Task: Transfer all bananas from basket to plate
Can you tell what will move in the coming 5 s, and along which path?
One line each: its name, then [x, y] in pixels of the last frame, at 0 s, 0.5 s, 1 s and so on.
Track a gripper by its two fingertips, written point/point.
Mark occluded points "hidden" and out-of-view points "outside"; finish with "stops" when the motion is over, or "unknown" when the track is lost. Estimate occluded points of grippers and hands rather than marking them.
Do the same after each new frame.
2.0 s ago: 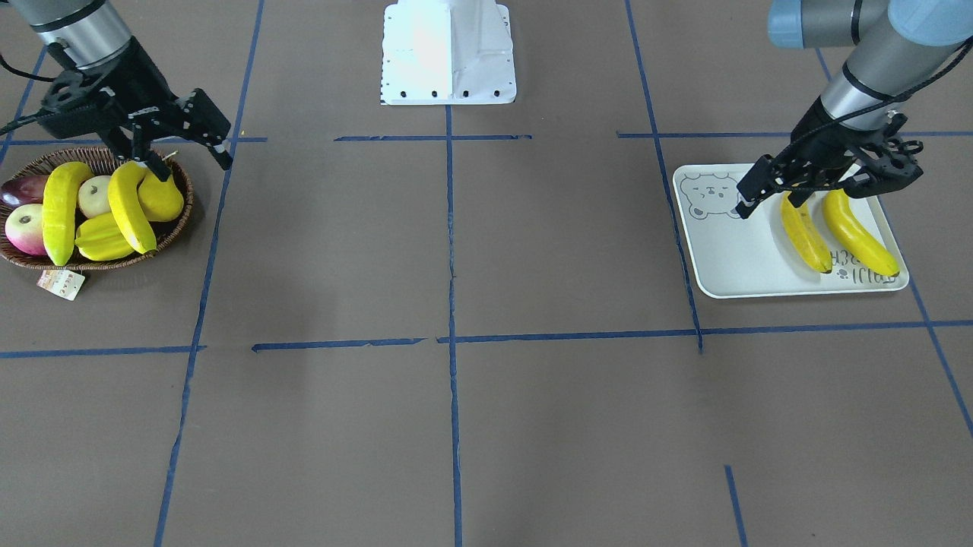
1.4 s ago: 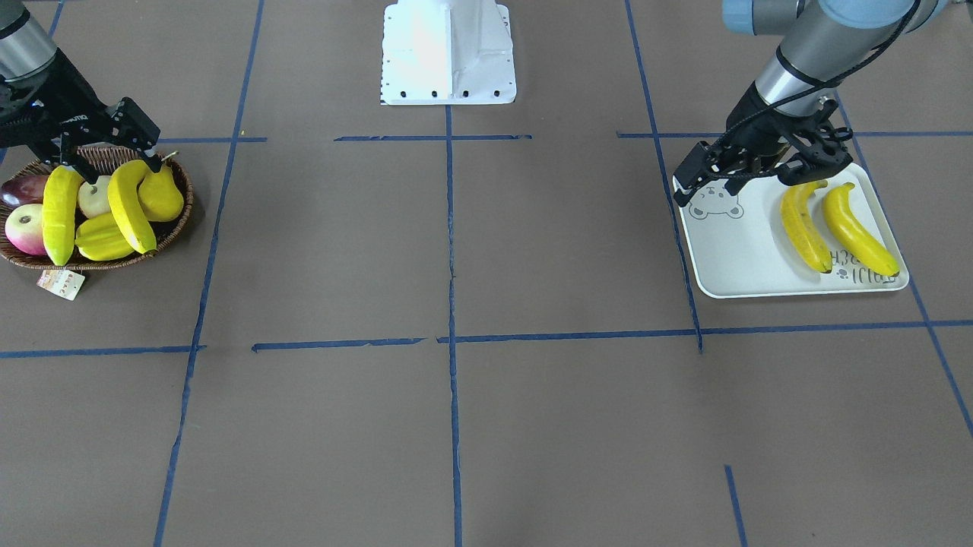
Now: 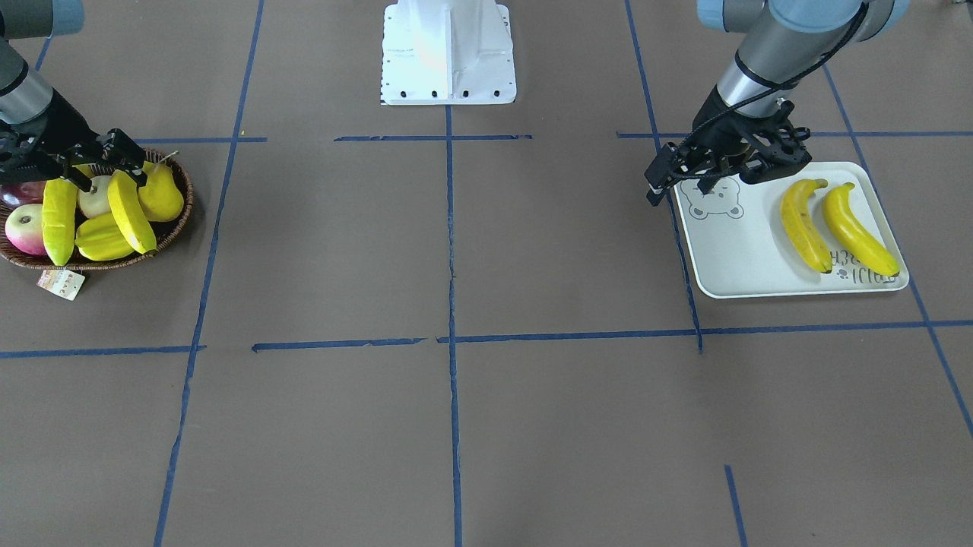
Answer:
yellow banana: [131, 204] [131, 201] [131, 198] [136, 195] [164, 192] [206, 187] [293, 173] [380, 160] [430, 151] [434, 149] [442, 150]
robot's left gripper: [699, 191]/[653, 201] [699, 192]/[653, 202] [700, 192]/[653, 203] [698, 192]/[651, 202] [689, 191]/[642, 200] [624, 179]/[577, 183] [545, 168]/[503, 163] [495, 162]/[452, 155] [466, 159]/[421, 151] [459, 159]/[415, 151] [449, 161]/[418, 154]
robot's right gripper: [145, 182]/[92, 188] [149, 183]/[107, 189] [142, 186]/[119, 189] [136, 170]/[114, 173] [127, 148]/[106, 155] [230, 161]/[210, 170] [359, 145]/[339, 154] [426, 126]/[404, 135] [437, 119]/[415, 128] stops

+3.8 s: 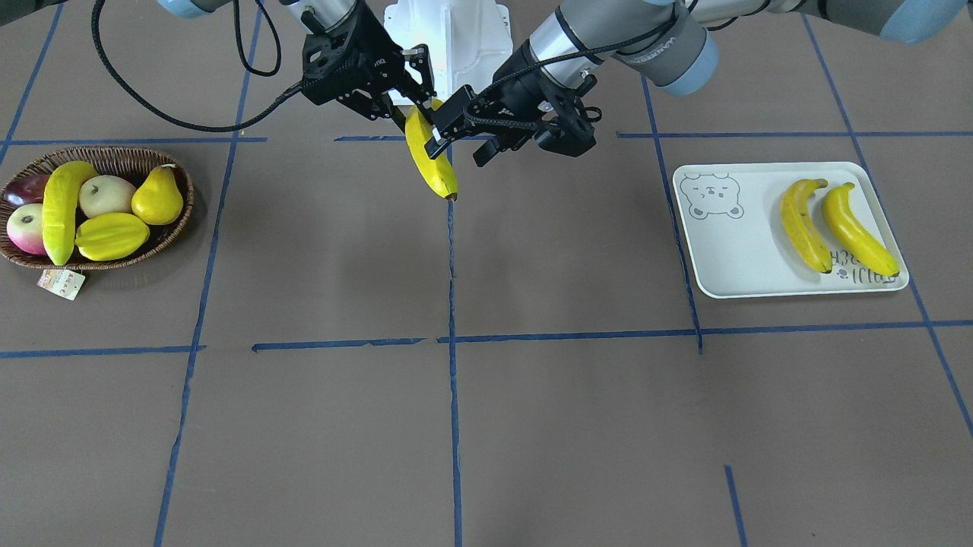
yellow banana: [429, 152] [432, 150] [435, 148] [459, 157] [489, 171] [552, 187] [701, 211] [729, 220] [756, 228] [783, 237] [783, 237]
robot's left gripper: [476, 161]/[431, 154] [461, 159]/[416, 151] [457, 159]/[415, 151] [439, 161]/[423, 157] [449, 166]/[434, 162] [558, 215]/[545, 215] [709, 228]/[695, 230] [748, 232]/[734, 235] [781, 244]/[766, 247] [804, 234]/[763, 239] [776, 219]/[734, 222]
robot's right gripper: [434, 121]/[412, 130] [439, 116]/[417, 125] [440, 114]/[418, 123] [443, 110]/[414, 123] [449, 94]/[397, 119] [425, 97]/[371, 122] [365, 136]/[310, 153] [332, 154]/[278, 167] [326, 155]/[272, 167] [311, 160]/[257, 170] [244, 162]/[188, 171]

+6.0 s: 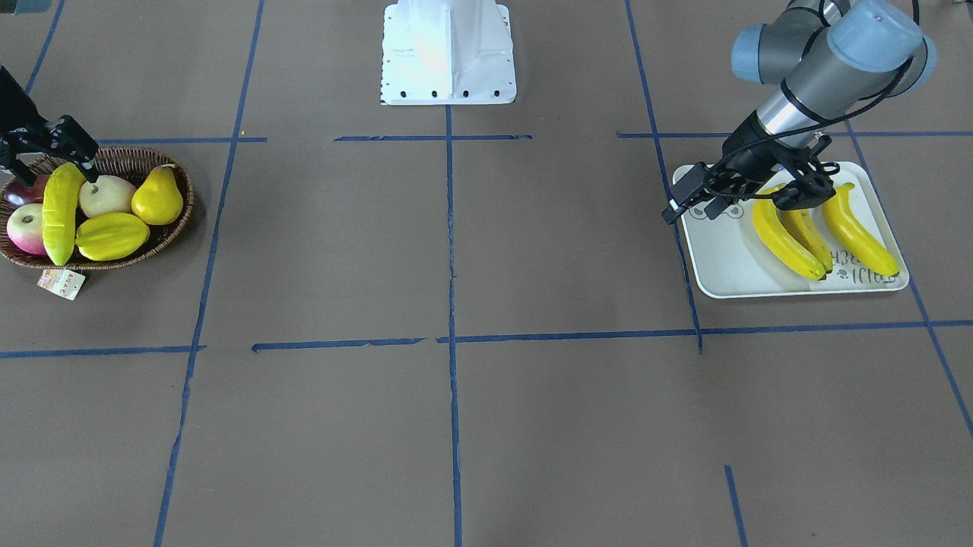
greenish-yellow banana: [61, 210] [61, 210] [56, 206] [40, 194] [24, 182] [85, 176] [216, 176] [346, 176] [384, 160] [422, 145] [459, 129]
robot's left gripper: [705, 216]/[666, 220] [703, 217]/[664, 220] [702, 216]/[663, 220] [702, 217]/[663, 221] [696, 218]/[657, 222] [664, 216]/[625, 220] [603, 203]/[565, 207] [544, 183]/[507, 185] [502, 165]/[462, 162] [477, 150]/[435, 145] [470, 143]/[429, 137]
robot's right gripper: [94, 181]/[36, 185] [85, 188]/[29, 189] [81, 188]/[36, 189] [79, 183]/[57, 184] [36, 158]/[15, 162] [52, 158]/[33, 167] [204, 163]/[186, 172] [361, 145]/[343, 155] [451, 108]/[432, 120] [471, 96]/[453, 108] [471, 96]/[453, 109]

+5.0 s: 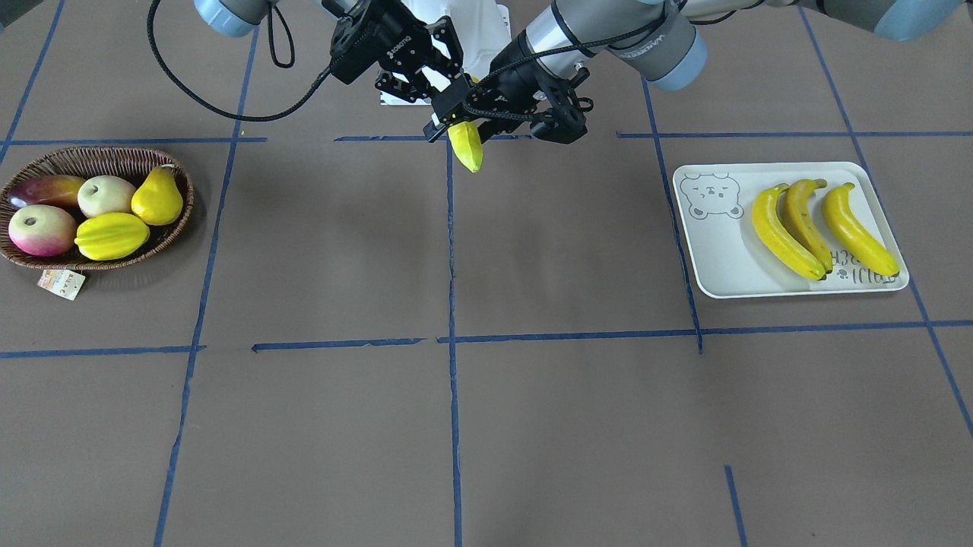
greenish-yellow banana: [462, 128] [461, 129] [458, 129] [477, 143] [525, 170] [605, 193] [685, 215] [743, 231] stops
robot's left gripper: [470, 143]/[429, 137] [469, 140]/[430, 133] [455, 143]/[438, 140] [461, 149]/[445, 147] [535, 196]/[520, 196] [683, 231]/[669, 235] [742, 232]/[727, 236] [772, 232]/[739, 243] [853, 235]/[807, 242] outside/[945, 220] outside
robot's right gripper: [471, 96]/[453, 109] [470, 98]/[452, 111] [470, 97]/[451, 111] [474, 79]/[437, 108] [445, 80]/[401, 113] [383, 125]/[337, 149] [302, 169]/[251, 187] [226, 197]/[164, 213] [70, 223]/outside outside outside

